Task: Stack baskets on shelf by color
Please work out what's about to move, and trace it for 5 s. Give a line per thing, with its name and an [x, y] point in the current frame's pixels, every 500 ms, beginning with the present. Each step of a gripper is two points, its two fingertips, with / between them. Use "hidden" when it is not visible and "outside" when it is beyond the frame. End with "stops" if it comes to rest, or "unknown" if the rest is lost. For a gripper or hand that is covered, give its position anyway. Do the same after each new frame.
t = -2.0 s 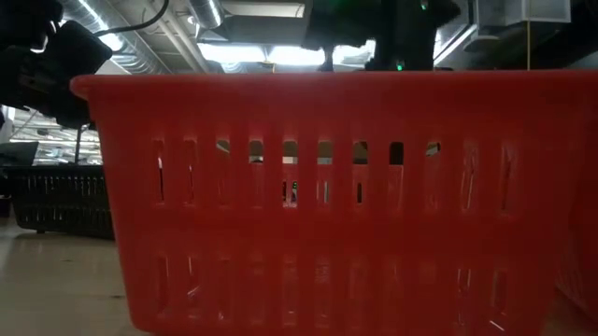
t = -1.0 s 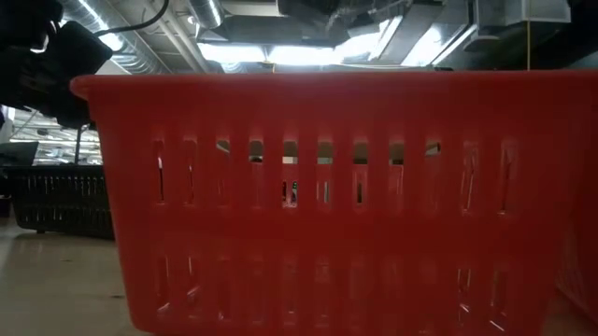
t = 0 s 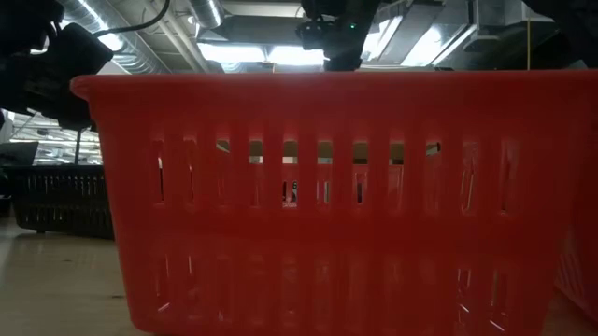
black slotted basket: [82, 200] [82, 200] [82, 200] [82, 200] [96, 186] [106, 180] [112, 196] hidden [286, 17] [301, 77] hidden
robot's right gripper: [326, 102]/[327, 102] [329, 79]/[330, 82] [289, 37]/[287, 46] [193, 68]/[189, 72] [185, 156]/[180, 155] [196, 186]/[189, 184] [192, 190]/[186, 186] [231, 161]/[231, 161] outside [331, 69]/[331, 69] [336, 75]/[336, 75]

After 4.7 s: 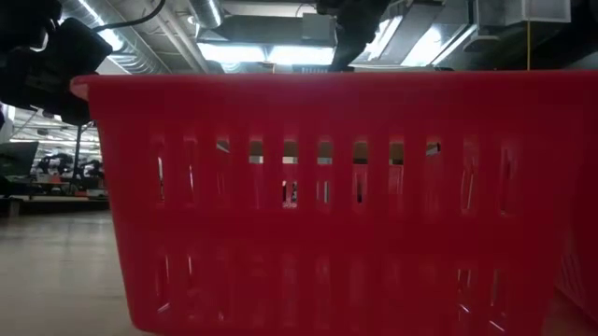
robot's right gripper: [332, 73]/[332, 73] [337, 78]/[337, 78] [332, 78]/[332, 78] [329, 87]/[329, 87] [332, 88]/[332, 88] [327, 77]/[328, 79] [316, 85]/[319, 82] [315, 92]/[318, 89] [310, 78]/[313, 75] [312, 91]/[312, 93] [320, 104]/[320, 103]

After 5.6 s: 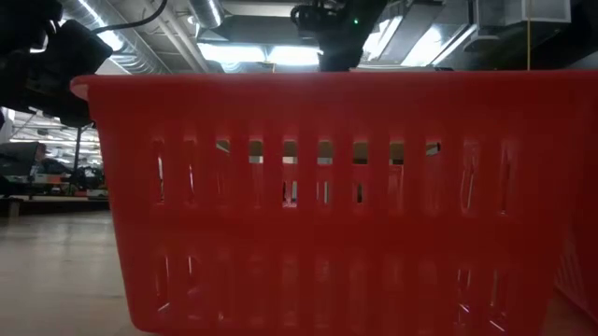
red slotted basket: [338, 201] [338, 201] [338, 201] [338, 201] [338, 201] [338, 201] [307, 201] [261, 203] stops
red slotted basket: [589, 219] [589, 219] [589, 219] [589, 219] [580, 202] [565, 174] [556, 157] hidden hidden hidden hidden
robot's left gripper: [150, 121]/[150, 121] [150, 121]/[150, 121] [150, 120]/[150, 120] [151, 116]/[151, 116] [153, 113]/[153, 113] [153, 114]/[153, 114] [153, 114]/[153, 114] [156, 101]/[156, 101] [169, 33]/[169, 33] outside [253, 8]/[253, 8]
robot's right gripper: [313, 99]/[314, 99] [421, 57]/[419, 65] outside [380, 203]/[378, 202] [367, 124]/[365, 135] outside [457, 243]/[453, 241] [319, 173]/[322, 177] [385, 4]/[385, 15] [515, 38]/[509, 43] [506, 61]/[494, 72]

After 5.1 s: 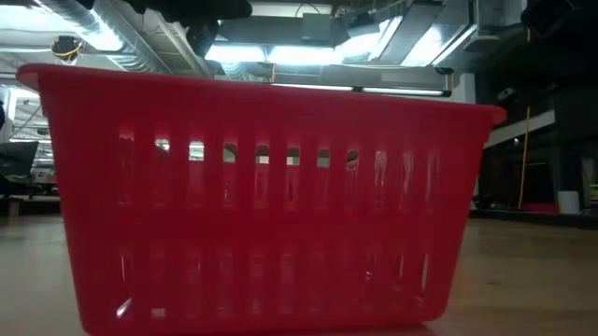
robot's left gripper: [252, 9]/[252, 9] [248, 13]/[248, 13] [239, 34]/[239, 34] [238, 35]/[238, 35] [221, 85]/[221, 85] [228, 102]/[222, 94] [251, 124]/[244, 119] [243, 164]/[238, 164] [233, 171]/[229, 174] [229, 173]/[224, 177] [227, 185]/[222, 190]
robot's right gripper: [505, 54]/[491, 65] [482, 101]/[472, 106] [483, 106]/[476, 111] [481, 96]/[474, 100] stops

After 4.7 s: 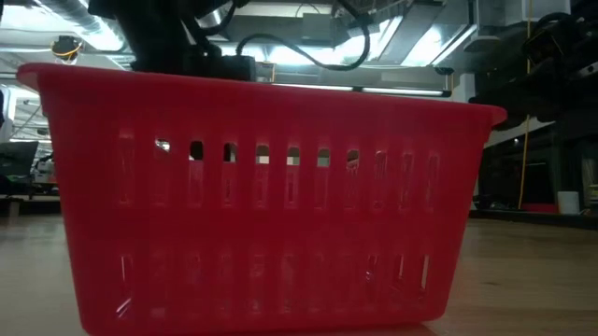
red slotted basket: hidden hidden hidden hidden hidden hidden [242, 132] [256, 69] [259, 93] hidden hidden
robot's left gripper: [231, 174]/[226, 179] [231, 176]/[227, 181] [235, 174]/[231, 179] [238, 172]/[234, 178] [237, 182]/[233, 188] [234, 204]/[232, 206] [252, 124]/[252, 124] [261, 75]/[261, 75] [259, 96]/[259, 96] [258, 113]/[258, 113] [260, 113]/[260, 113]

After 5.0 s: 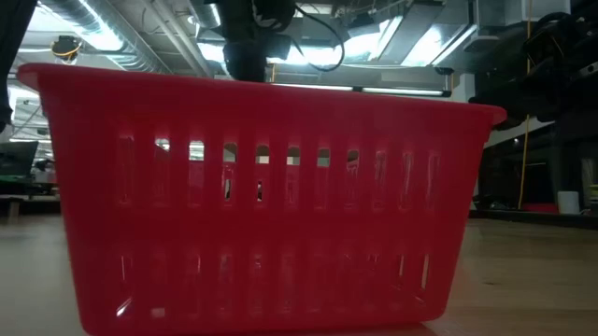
red slotted basket: hidden hidden hidden hidden hidden hidden [439, 138] [313, 25] [263, 14] [265, 82] [259, 63]
robot's left gripper: [260, 113]/[260, 113] [264, 90]/[263, 89] [377, 16]/[379, 8] [435, 132]/[444, 129] [429, 143]/[439, 141] [417, 193]/[427, 193] [442, 134]/[442, 134] outside [261, 8]/[261, 8] [257, 80]/[257, 80] [251, 59]/[251, 59]

